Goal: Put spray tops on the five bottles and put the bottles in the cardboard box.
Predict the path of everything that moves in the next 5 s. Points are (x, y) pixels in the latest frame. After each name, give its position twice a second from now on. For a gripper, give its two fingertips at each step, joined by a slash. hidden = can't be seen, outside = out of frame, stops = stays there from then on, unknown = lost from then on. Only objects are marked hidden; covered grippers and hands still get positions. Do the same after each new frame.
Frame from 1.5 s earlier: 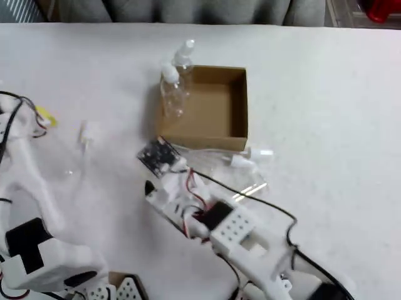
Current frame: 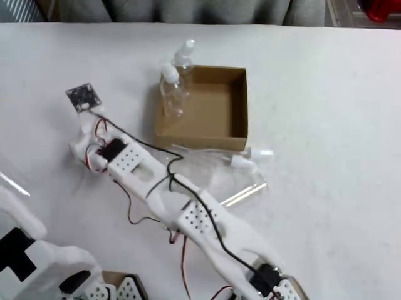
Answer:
clear plastic bottle: (5, 175) (5, 177) (5, 179) (5, 180) (6, 180) (6, 180) (10, 178) (23, 171) (64, 155) (100, 156) (103, 166)
left gripper: (0, 119)/(1, 98) (0, 138)/(2, 118) (0, 157)/(2, 139) (0, 172)/(3, 155) (0, 174)/(4, 157) (0, 176)/(5, 159) (1, 175)/(14, 158) (13, 170)/(35, 155) (57, 153)/(84, 148) (91, 151)/(120, 150) (94, 163)/(124, 163)
right gripper: (81, 139)/(96, 131) (88, 136)/(101, 128) (95, 132)/(107, 125) (103, 131)/(114, 122) (119, 133)/(129, 125) (134, 136)/(145, 128) (151, 133)/(161, 125) (184, 128)/(195, 120) (272, 134)/(286, 131) (321, 159)/(335, 161) (322, 162)/(336, 164)

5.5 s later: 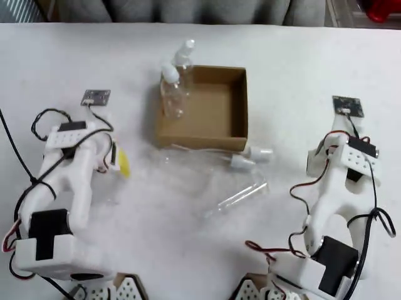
clear plastic bottle: (105, 176) (105, 177) (105, 178) (105, 177) (105, 176) (107, 175) (107, 175) (107, 175) (105, 172) (112, 148) (137, 134)
left gripper: (96, 174)/(128, 177) (96, 174)/(128, 177) (96, 175)/(128, 178) (96, 174)/(128, 177) (96, 173)/(131, 174) (95, 169)/(134, 168) (94, 163)/(132, 163) (95, 163)/(134, 164) (95, 161)/(128, 163) (106, 139)/(139, 145) (127, 122)/(163, 133)
right gripper: (323, 164)/(336, 167) (337, 169)/(349, 174) (331, 174)/(344, 178) (315, 183)/(329, 187) (305, 185)/(320, 189) (308, 177)/(322, 181) (308, 177)/(322, 181) (308, 177)/(322, 181) (308, 175)/(322, 179) (302, 153)/(316, 155) (299, 98)/(319, 101)

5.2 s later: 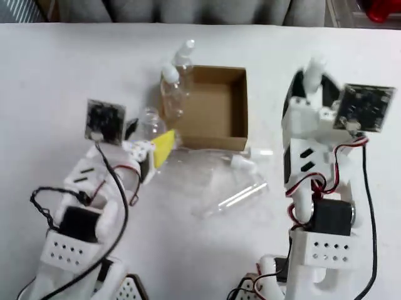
clear plastic bottle: (151, 133) (158, 146) (160, 156) (157, 159) (157, 159) (156, 161) (156, 161) (158, 158) (157, 161) (159, 157) (155, 132)
white spray top: (314, 76) (272, 79) (222, 81) (184, 81) (177, 87) (171, 100) (173, 126) (172, 134) (168, 139) (171, 136) (162, 106)
left gripper: (137, 119)/(174, 130) (148, 128)/(183, 143) (155, 135)/(187, 153) (154, 137)/(185, 157) (154, 137)/(184, 160) (154, 137)/(182, 162) (154, 138)/(181, 163) (154, 137)/(185, 156) (154, 137)/(184, 160) (154, 137)/(187, 155) (147, 112)/(183, 125)
right gripper: (301, 70)/(323, 74) (253, 73)/(285, 71) (200, 76)/(236, 70) (164, 77)/(196, 71) (161, 84)/(190, 77) (157, 97)/(182, 89) (157, 104)/(185, 88) (171, 82)/(179, 79) (165, 105)/(172, 103) (184, 88)/(190, 86) (223, 137)/(232, 136)

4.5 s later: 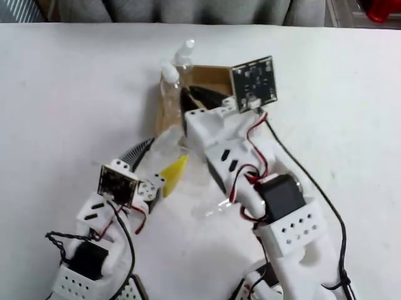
clear plastic bottle: (159, 157) (155, 132) (158, 107) (167, 94) (169, 98) (167, 102) (166, 105) (166, 109) (167, 113) (169, 114) (171, 115)
white spray top: (171, 136) (162, 106) (161, 79) (170, 67) (173, 73) (171, 75) (169, 79) (170, 85) (172, 91) (175, 92) (178, 94)
left gripper: (154, 137)/(187, 155) (147, 112)/(183, 125) (147, 87)/(184, 97) (157, 75)/(191, 85) (160, 80)/(192, 89) (159, 83)/(189, 92) (157, 87)/(187, 95) (158, 89)/(188, 97) (157, 92)/(189, 99) (154, 93)/(191, 102) (152, 94)/(194, 105)
right gripper: (184, 88)/(190, 86) (223, 137)/(232, 136) (253, 174)/(262, 173) (263, 184)/(269, 181) stops

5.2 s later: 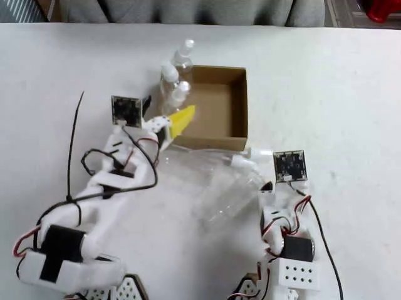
left gripper: (150, 95)/(195, 106) (148, 95)/(194, 106) (142, 100)/(190, 111) (128, 115)/(174, 124) (109, 136)/(141, 139) (90, 158)/(109, 155) (85, 162)/(102, 157) stops
right gripper: (265, 184)/(271, 182) (265, 184)/(271, 182) (265, 184)/(271, 182) (262, 185)/(269, 182) (255, 187)/(262, 183) (247, 188)/(255, 184) (194, 197)/(201, 187) (183, 189)/(191, 170) (182, 189)/(190, 160) (181, 188)/(189, 158) (178, 187)/(185, 158)

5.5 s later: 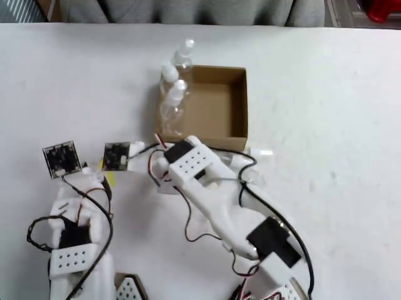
left gripper: (85, 162)/(101, 157) (85, 162)/(101, 158) (85, 162)/(101, 159) (85, 162)/(101, 159) (85, 162)/(101, 158) (85, 162)/(101, 158) (85, 162)/(101, 158) (85, 162)/(101, 158) (85, 162)/(101, 158) (85, 162)/(101, 158) (100, 163)/(116, 163)
right gripper: (175, 186)/(182, 158) (174, 187)/(181, 160) (174, 189)/(180, 161) (245, 178)/(261, 153) (320, 194)/(341, 176) (325, 202)/(347, 183) (328, 206)/(349, 187) (326, 205)/(346, 186) (325, 204)/(344, 185) (326, 206)/(349, 189) (326, 199)/(353, 189)

